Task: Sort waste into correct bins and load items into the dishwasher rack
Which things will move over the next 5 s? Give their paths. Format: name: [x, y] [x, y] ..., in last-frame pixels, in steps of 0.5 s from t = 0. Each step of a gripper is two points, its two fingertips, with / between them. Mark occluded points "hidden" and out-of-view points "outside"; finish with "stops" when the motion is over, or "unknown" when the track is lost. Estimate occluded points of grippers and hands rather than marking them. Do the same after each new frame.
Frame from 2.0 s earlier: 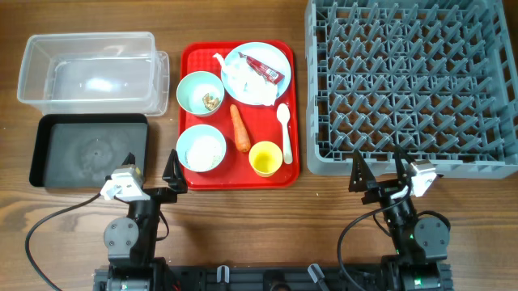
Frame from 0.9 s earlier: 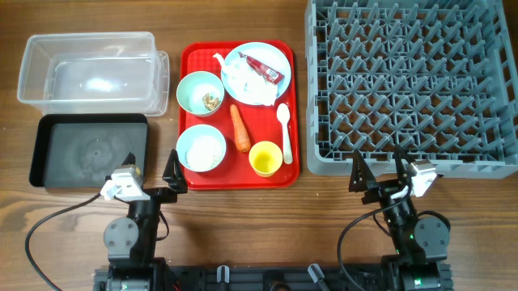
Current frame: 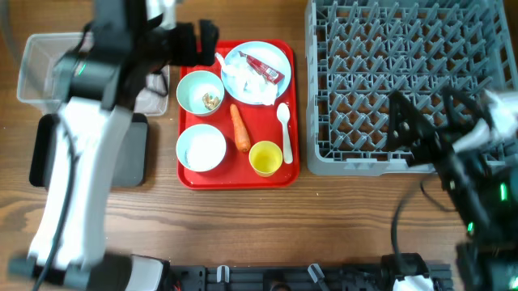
red wrapper: [262, 69] hidden hidden hidden hidden [104, 75] hidden [96, 74] stops
crumpled white napkin: [247, 81] [247, 81] [247, 81] [252, 61] hidden [95, 89] stops
light blue bowl: [201, 148] [201, 148] [201, 148] [201, 148] [201, 148] [201, 148] [201, 148] [201, 148] [200, 152] [198, 164] [183, 152]
white rice: [204, 154] hidden hidden [204, 154] [204, 154] [204, 154] [204, 154] [204, 154] [203, 158] [200, 171] [185, 157]
robot's left gripper: [170, 26]/[219, 32] [244, 64]/[280, 56] [255, 86]/[277, 72] [263, 77]/[263, 77] [159, 22]/[159, 22] [82, 77]/[106, 52] [104, 72]/[137, 45] [191, 130]/[233, 119] [212, 156]/[227, 152] [221, 159]/[221, 159] [225, 142]/[225, 142]
robot's right gripper: [391, 90]/[441, 85] [362, 94]/[407, 94] [361, 101]/[405, 101] [360, 101]/[405, 102] [360, 101]/[405, 102] [360, 101]/[405, 102] [359, 94]/[404, 94] [359, 94]/[404, 95] [359, 96]/[404, 96] stops

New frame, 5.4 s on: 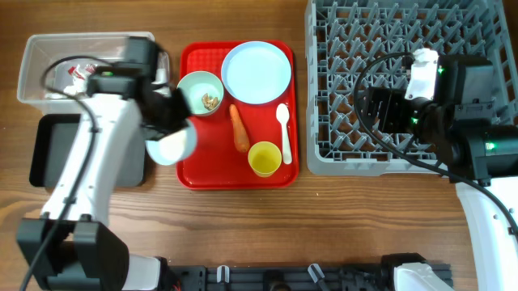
light blue bowl: [171, 141] [133, 132] [95, 122] [77, 116] [77, 118] [170, 106] [196, 115] [199, 131] [202, 146] stops
white rice: [172, 145] [136, 150] [100, 155] [88, 157] stops
mint green bowl: [200, 93] [200, 93] [200, 93] [200, 93] [200, 93] [200, 93] [200, 93] [200, 93] [200, 93] [200, 93] [199, 104]
robot's left gripper: [189, 125]/[189, 125] [96, 112]/[96, 112] [65, 118]/[65, 118] [62, 108]/[61, 108] [53, 110]/[53, 110] [151, 97]/[151, 97] [217, 135]/[217, 135] [216, 151]/[226, 151] [198, 70]/[235, 73] [221, 100]/[236, 102] [222, 103]/[222, 103]
robot's right gripper: [357, 99]/[401, 100] [357, 99]/[401, 101] [357, 99]/[401, 101] [357, 100]/[401, 102] [357, 100]/[401, 102] [357, 100]/[401, 102] [357, 101]/[401, 103] [357, 102]/[401, 104] [356, 101]/[399, 103] [351, 104]/[392, 107] [351, 104]/[392, 107]

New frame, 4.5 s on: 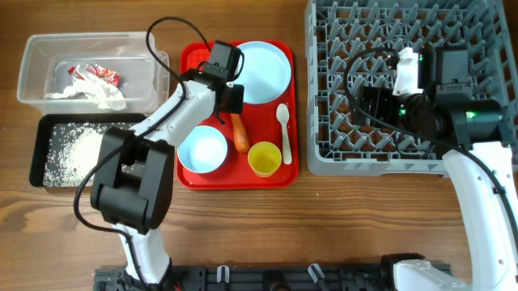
mint green bowl: [200, 93] [199, 104] [148, 122] [123, 125] [117, 116] [96, 120] [114, 113] hidden hidden [206, 110] [206, 110]
brown food scrap: hidden hidden [134, 127] hidden hidden [86, 157] stops
robot's left gripper: [221, 100]/[236, 102] [222, 103]/[222, 103] [169, 108]/[169, 108] [114, 112]/[114, 112] [99, 105]/[99, 105] [76, 111]/[76, 111] [146, 86]/[146, 86] [240, 90]/[240, 90] [216, 107]/[236, 105] [233, 144]/[259, 144] [257, 166]/[257, 166]
robot's right gripper: [351, 104]/[392, 107] [351, 104]/[392, 107] [351, 104]/[392, 107] [351, 104]/[392, 107] [351, 107]/[392, 110] [351, 112]/[392, 116] [351, 110]/[392, 113] [351, 112]/[392, 116] [346, 104]/[386, 106] [299, 103]/[338, 95] [302, 107]/[341, 100]

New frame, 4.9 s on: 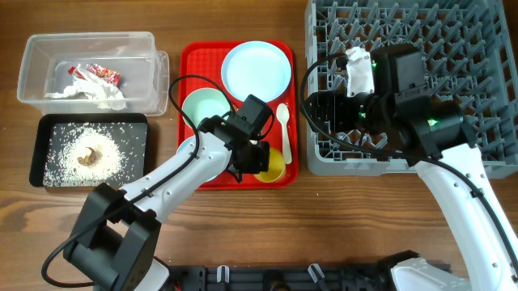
yellow cup: [269, 165] [255, 100] [262, 83] [309, 75] [376, 111] [374, 133] [361, 147] stops
robot's left gripper: [255, 166]/[261, 167] [232, 79]/[233, 79] [261, 90]/[261, 90] [261, 88]/[262, 87] [235, 90]/[241, 85] [216, 104]/[227, 96] [215, 106]/[228, 97] [188, 141]/[203, 135] [119, 135]/[140, 119] [113, 140]/[147, 114] [113, 140]/[147, 114]
robot's right gripper: [302, 107]/[341, 100] [299, 92]/[325, 76] [266, 112]/[264, 81] [284, 86]/[286, 69] [372, 116]/[397, 126] [355, 131]/[382, 138] [353, 133]/[384, 140] [285, 103]/[316, 97] [215, 159]/[235, 153] [224, 159]/[224, 159] [353, 43]/[353, 43]

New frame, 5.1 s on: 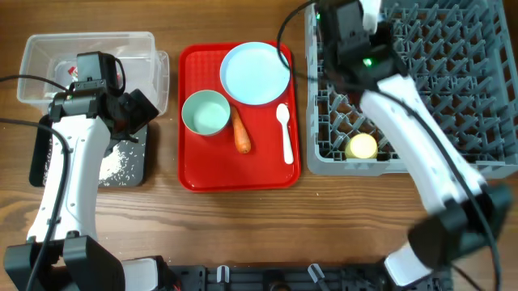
light blue bowl: hidden hidden [363, 24] [337, 41] [332, 49] [331, 50] [331, 50] [331, 50] hidden [331, 50] [331, 50]
mint green bowl: [206, 112] [206, 112] [206, 112] [206, 112] [206, 112] [207, 113] [221, 101] hidden hidden [375, 80] [359, 80]
carrot: [240, 131] [240, 131] [240, 131] [240, 131] [240, 131] [240, 131] [249, 128] [254, 126] stops
robot's right gripper: [379, 28]/[379, 28] [377, 16]/[377, 15] [368, 17]/[369, 17] [320, 34]/[341, 17] [243, 76]/[276, 53] [218, 122]/[235, 119] [236, 115]/[236, 115] [401, 82]/[402, 82] [389, 73]/[389, 73] [382, 67]/[382, 67] [363, 67]/[364, 67]

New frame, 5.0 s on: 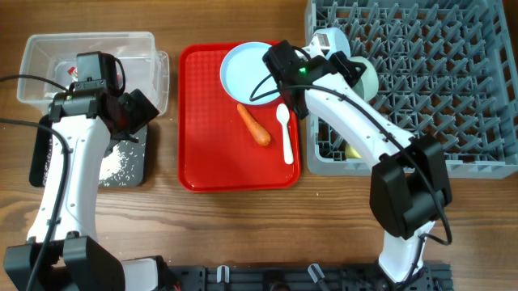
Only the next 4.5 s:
mint green bowl: [359, 80] [336, 102] hidden [333, 109] stops
light blue plate: [255, 74] [255, 74] [255, 74] [255, 74] [255, 74] [241, 95] [270, 52] hidden [383, 60] [376, 59]
carrot: [254, 125] [254, 125] [254, 125] [254, 125] [254, 125] [252, 139] [253, 148] stops
robot's right gripper: [363, 67]/[364, 67] [317, 104]/[329, 87] [232, 116]/[263, 84] [223, 52]/[258, 48] [264, 92]/[276, 95] [271, 108]/[272, 108] [290, 61]/[290, 61] [449, 20]/[449, 20] [398, 25]/[403, 23] [319, 45]/[363, 30]

